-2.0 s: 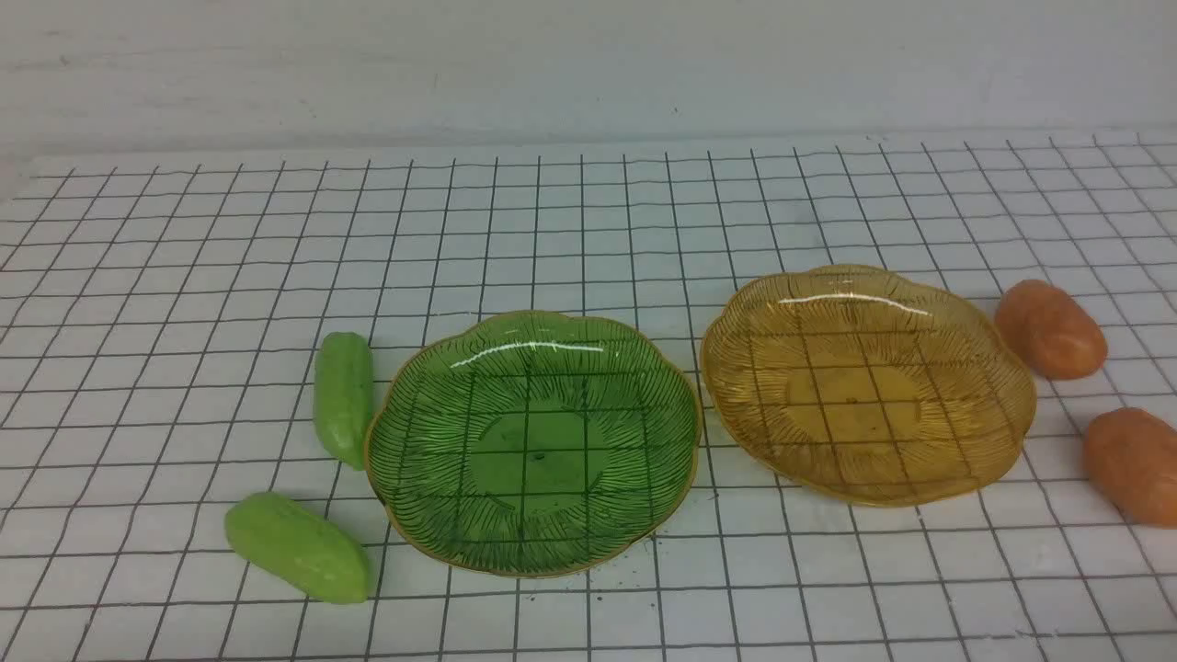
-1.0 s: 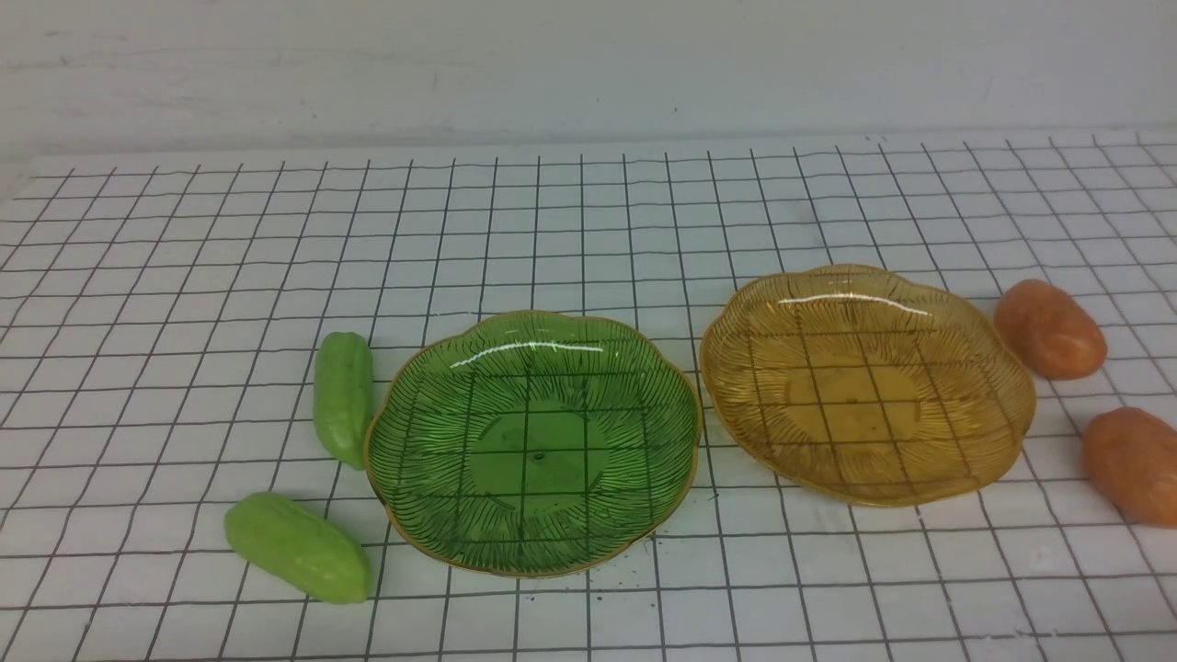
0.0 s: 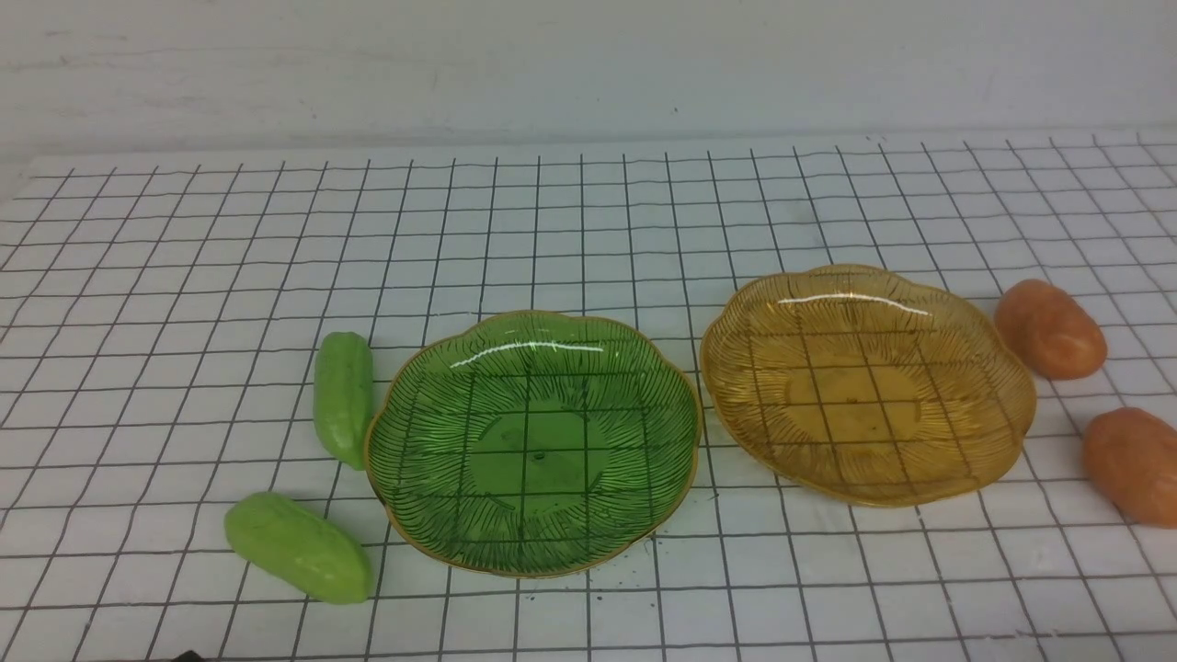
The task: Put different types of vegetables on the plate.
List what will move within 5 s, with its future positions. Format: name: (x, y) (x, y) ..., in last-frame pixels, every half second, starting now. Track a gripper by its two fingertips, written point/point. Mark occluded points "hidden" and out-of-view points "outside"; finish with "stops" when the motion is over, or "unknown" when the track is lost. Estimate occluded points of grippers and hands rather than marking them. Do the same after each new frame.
brown potato: (1138, 467) (1138, 467) (1138, 467) (1138, 467) (1144, 460) (1175, 346) (874, 342) (838, 397) (834, 408) stops
brown potato: (1052, 329) (1052, 329) (1052, 329) (1052, 329) (1052, 329) (1052, 329) (1052, 329) (1052, 329) (1052, 329) (1056, 321) (1077, 283)
robot's left gripper: outside outside (304, 629)/(304, 629) (328, 557)/(329, 557) (326, 557)/(326, 557) (325, 557)/(326, 557) (325, 544)/(326, 544) (325, 536)/(326, 536) (325, 536)/(326, 536) (324, 512)/(325, 511) (321, 507)/(327, 506)
robot's right gripper: outside outside outside (1139, 448)/outside (1104, 500)/outside (1175, 407)/outside (855, 390)/(922, 382) (834, 392)/(922, 364) (1006, 251)/(1014, 248) (1044, 283)/(1090, 277) (1009, 327)/(1086, 311)

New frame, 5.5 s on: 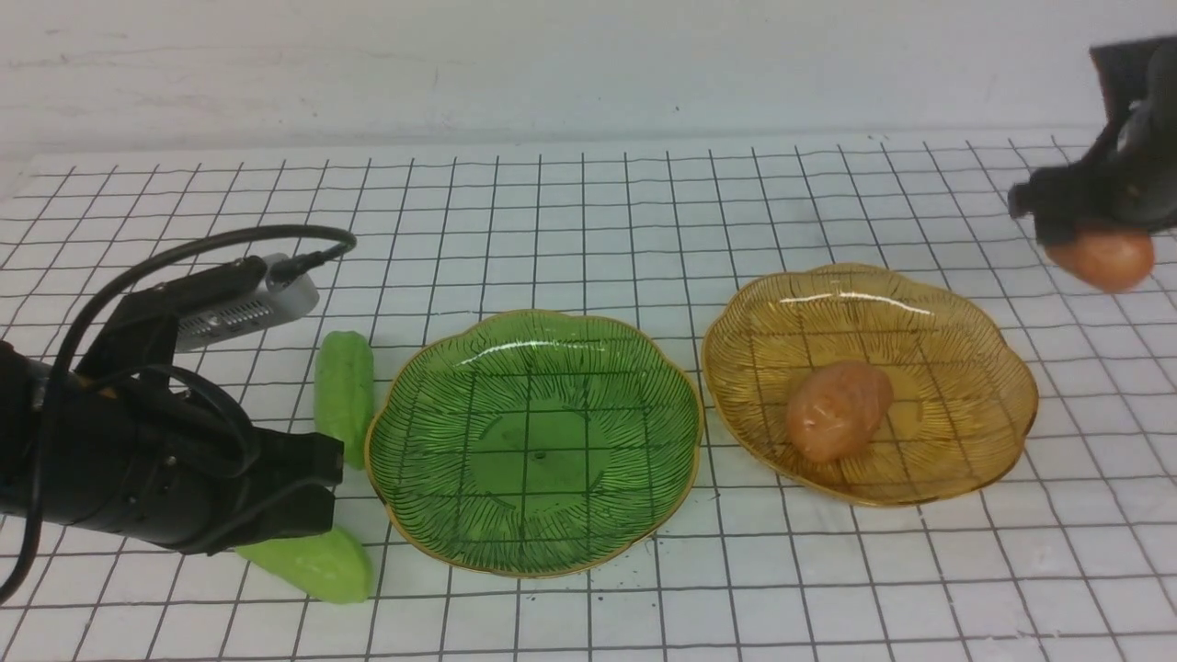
brown potato: (837, 410) (859, 432) (880, 454) (879, 453) (871, 451) (861, 458) stops
brown potato: (1098, 245) (1058, 348) (1018, 452) (986, 440) (965, 431) (956, 469) stops
green cucumber: (298, 546) (298, 546) (298, 546) (298, 546) (298, 546) (298, 546) (298, 546) (298, 546) (261, 579) (322, 530) (474, 456)
amber plate: (868, 384) (886, 400) (905, 416) (911, 421) stops
robot's left gripper: (322, 515)/(328, 513) (322, 515)/(328, 514) (321, 516)/(328, 515) (322, 536)/(329, 534) (271, 588)/(338, 579) (177, 630)/(263, 622) (203, 548)/(283, 520) (243, 569)/(308, 521) (249, 580)/(305, 557) (302, 511)/(362, 509) (493, 431)/(547, 428)
robot's right gripper: (1049, 239)/(1132, 228) (927, 374)/(1003, 367) (949, 459)/(1027, 451) (946, 427)/(1025, 421) (909, 421)/(997, 415) (888, 430)/(984, 427) (892, 359)/(956, 355) (893, 358)/(953, 354) (887, 354)/(924, 353) (929, 315)/(938, 315) (987, 420)/(996, 419)

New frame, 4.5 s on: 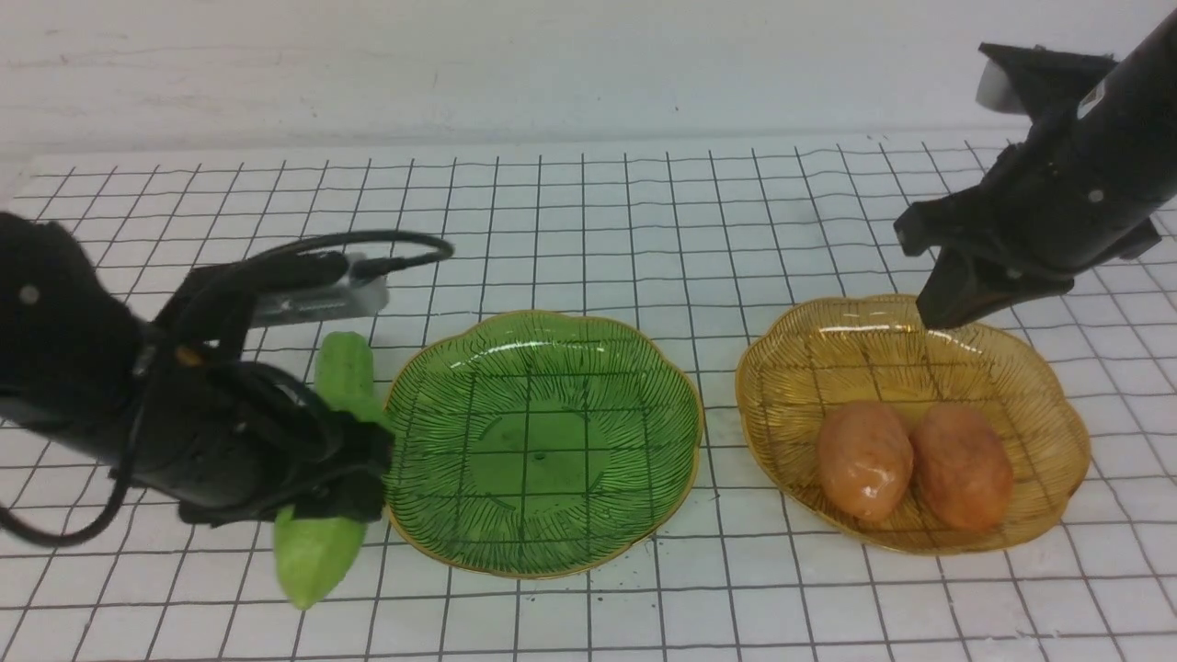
green cucumber: (322, 530) (474, 456) (513, 458) (470, 456) stops
green cucumber: (344, 397) (344, 397) (344, 397) (349, 396) (343, 375) (404, 379) (572, 447) (590, 448) stops
robot's left gripper: (302, 511)/(362, 509) (493, 431)/(547, 428) (484, 329)/(568, 322) (313, 337)/(382, 319) (336, 380)/(382, 369) (400, 365)/(452, 360) (574, 419)/(624, 424) (570, 353)/(636, 362) (538, 267)/(541, 268) (520, 260)/(520, 260) (518, 263)/(518, 263)
robot's right gripper: (929, 315)/(938, 315) (987, 420)/(996, 419) (1052, 497)/(1062, 495) (1042, 477)/(1052, 475) (1035, 455)/(1044, 453) (1027, 430)/(1037, 428) (1025, 427)/(1035, 425) (1064, 459)/(1073, 456) outside outside outside

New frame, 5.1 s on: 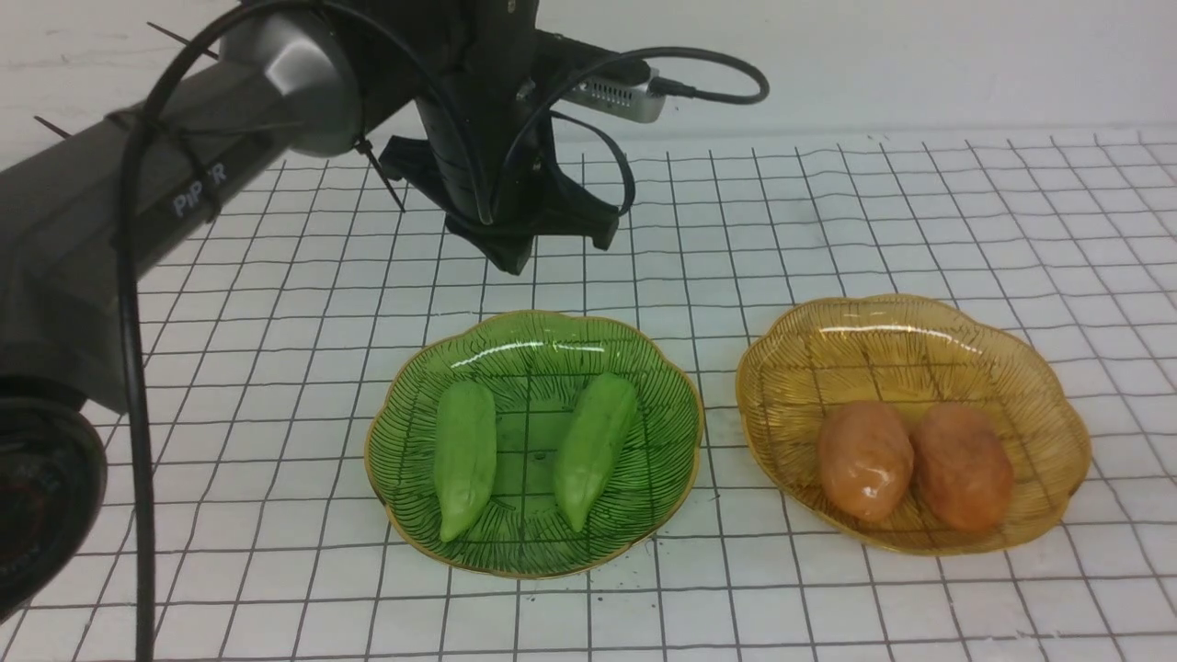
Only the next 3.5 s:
robot's left gripper: (516, 262)/(516, 262) (499, 210)/(499, 210) (402, 279)/(402, 279) (121, 475)/(121, 475) (25, 503)/(25, 503) (103, 593)/(103, 593) outside outside

